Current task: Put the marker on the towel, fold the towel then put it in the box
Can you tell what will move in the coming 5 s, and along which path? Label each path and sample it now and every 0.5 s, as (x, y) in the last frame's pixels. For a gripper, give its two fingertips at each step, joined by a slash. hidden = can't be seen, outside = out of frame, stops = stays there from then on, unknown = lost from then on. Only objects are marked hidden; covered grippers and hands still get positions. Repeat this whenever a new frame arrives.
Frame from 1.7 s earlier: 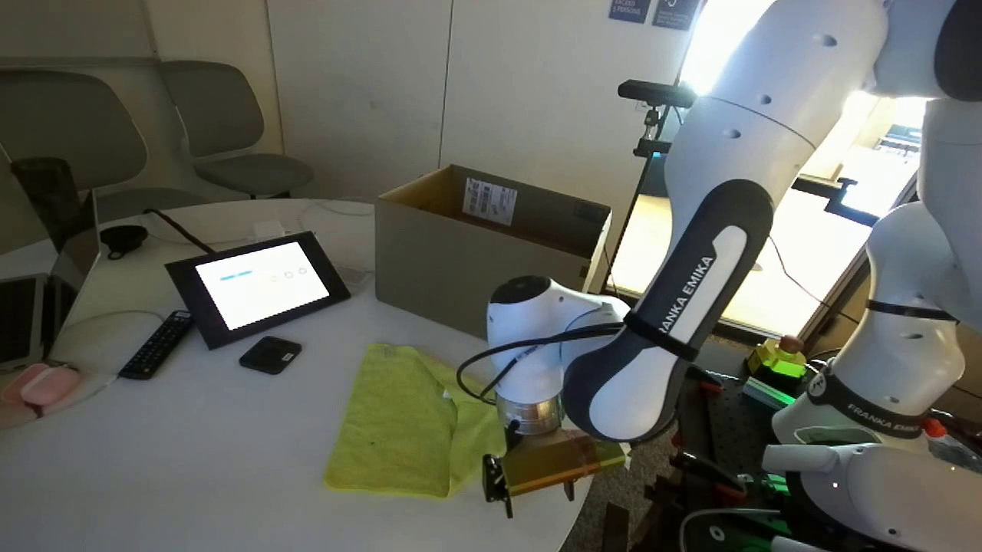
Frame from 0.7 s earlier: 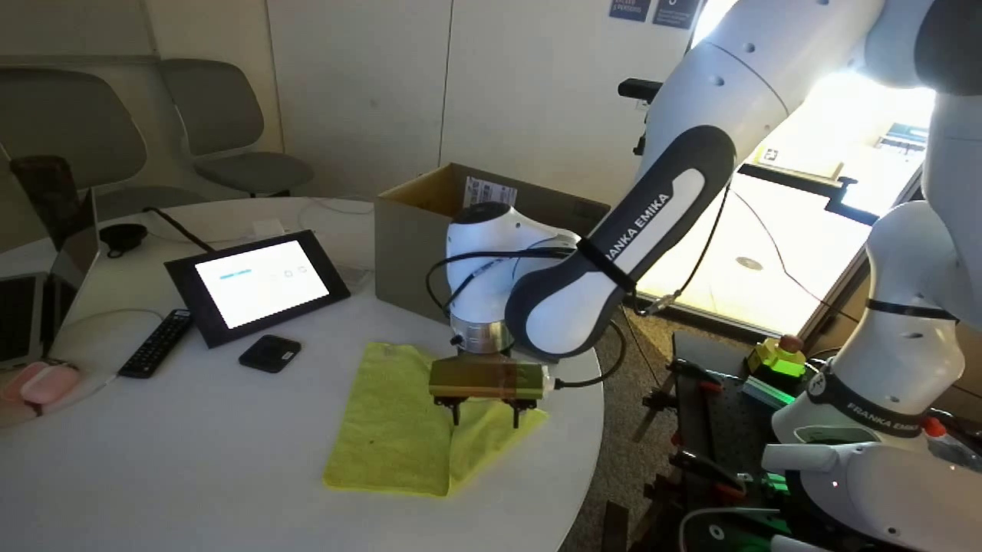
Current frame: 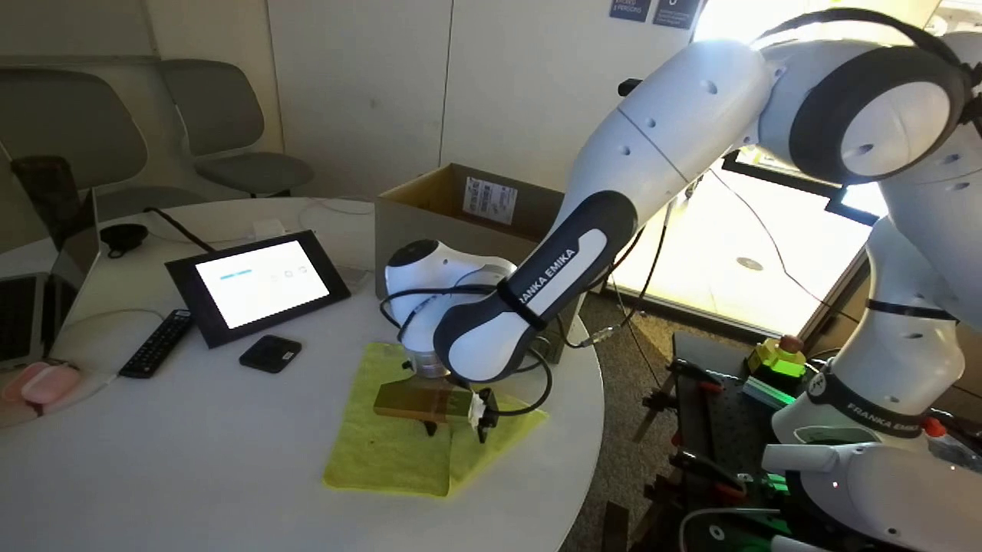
yellow-green towel: (417, 425) (424, 433) (431, 442) (444, 449) (464, 450) stops
gripper: (483, 436)/(435, 431) (475, 450)/(430, 441) (477, 459)/(432, 449) (508, 480)/(461, 471) (533, 476)/(488, 467) (539, 474)/(493, 465) (498, 452)/(444, 446) (451, 455)/(385, 466) (427, 466)/(365, 498) (411, 473)/(359, 514) (406, 472)/(361, 519)

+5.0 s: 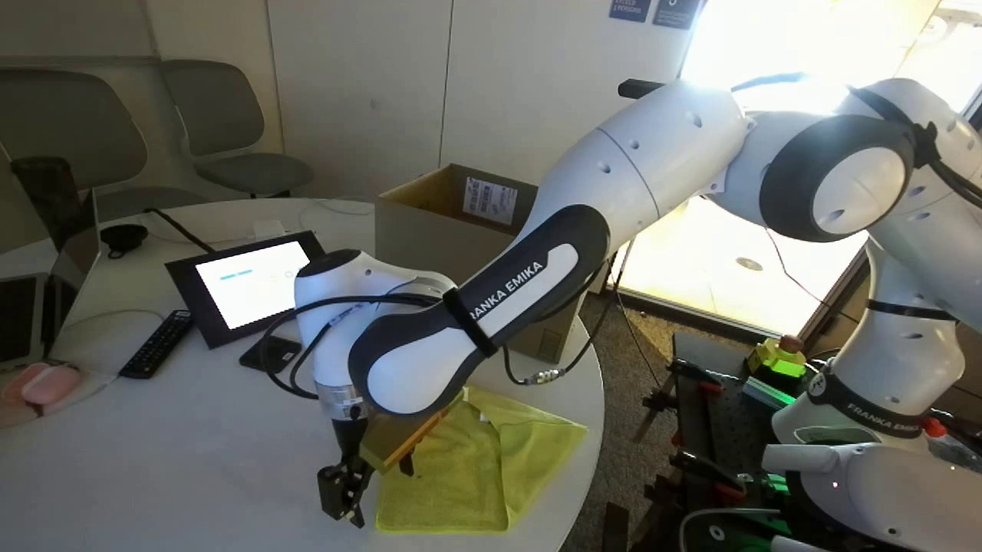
gripper: (406, 472)/(361, 519) (437, 474)/(394, 527) (469, 475)/(431, 528) (447, 469)/(406, 518) (432, 484)/(390, 535) (424, 485)/(383, 533) (417, 492)/(385, 530) (406, 508)/(398, 517) (410, 507)/(400, 519) (442, 505)/(437, 511) (474, 458)/(470, 464)

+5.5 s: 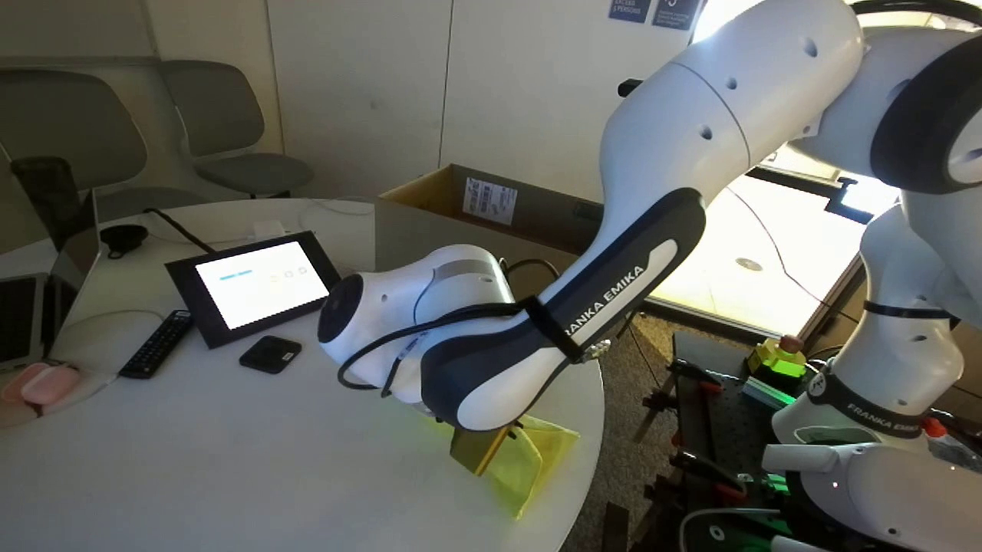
yellow-green towel: (494, 445) (508, 442) (526, 448) (534, 451) stops
gripper: (516, 423)/(512, 429) (560, 421)/(556, 426) (595, 439)/(592, 443) (595, 443)/(578, 461) (597, 401)/(556, 435) (621, 409)/(563, 431) (620, 488)/(548, 489) (621, 464)/(557, 473) (608, 390)/(561, 412) (585, 359)/(552, 388) (555, 363)/(535, 398)

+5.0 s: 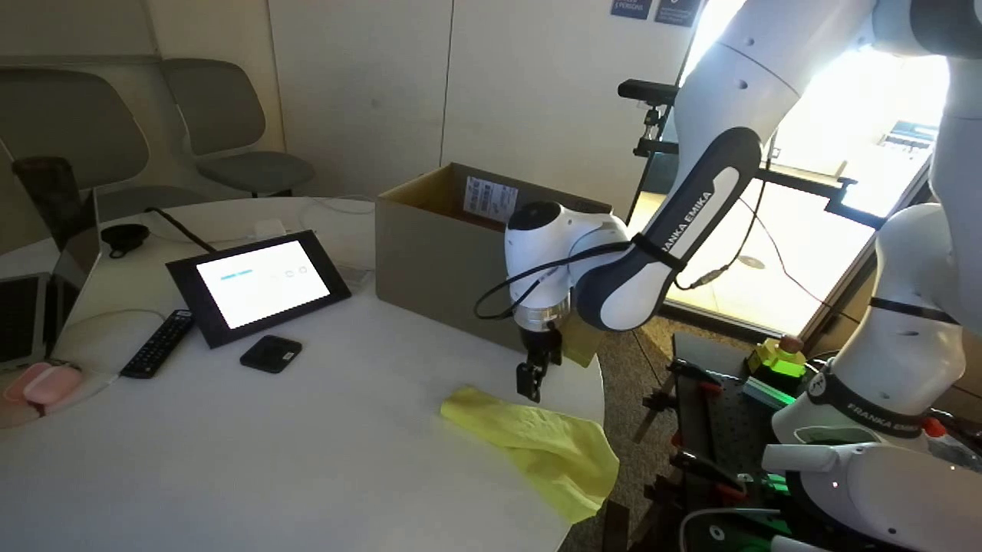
yellow-green towel: (540, 449) (540, 449) (540, 449) (542, 448) (544, 445) (549, 440) (544, 424) (530, 368) (528, 292) (537, 216) (537, 183)
gripper: (555, 363)/(535, 398) (520, 377)/(514, 417) (502, 406)/(513, 446) (506, 412)/(522, 448) (507, 415)/(523, 446) (517, 430)/(522, 439) (518, 409)/(521, 416) (506, 346)/(507, 352) (510, 264)/(508, 270) (536, 171)/(531, 173) (552, 135)/(545, 135)

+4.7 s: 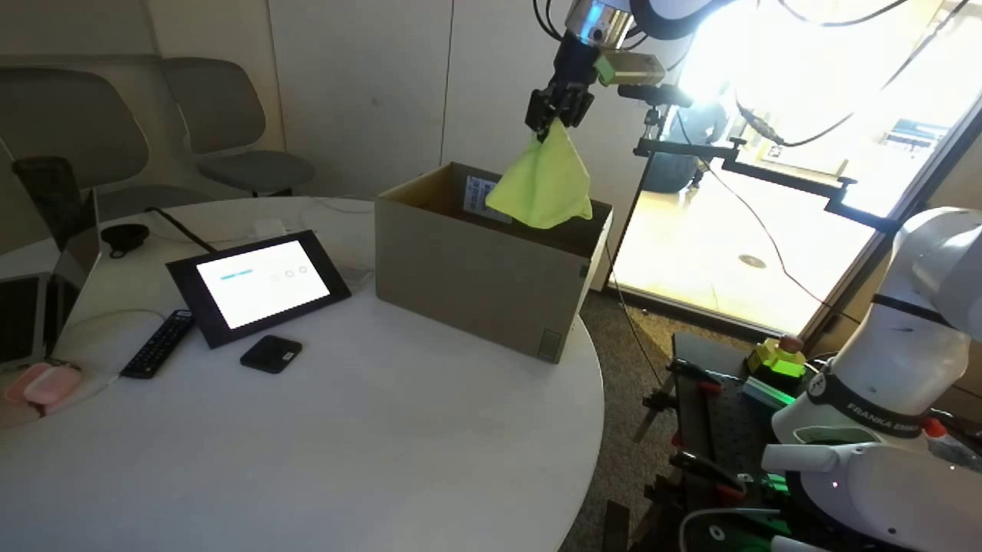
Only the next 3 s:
gripper: (545, 144)/(540, 145) (555, 139)/(548, 138) (542, 167)/(535, 166) (545, 180)/(522, 180) (559, 171)/(521, 171) (582, 153)/(544, 159) (650, 133)/(622, 150)

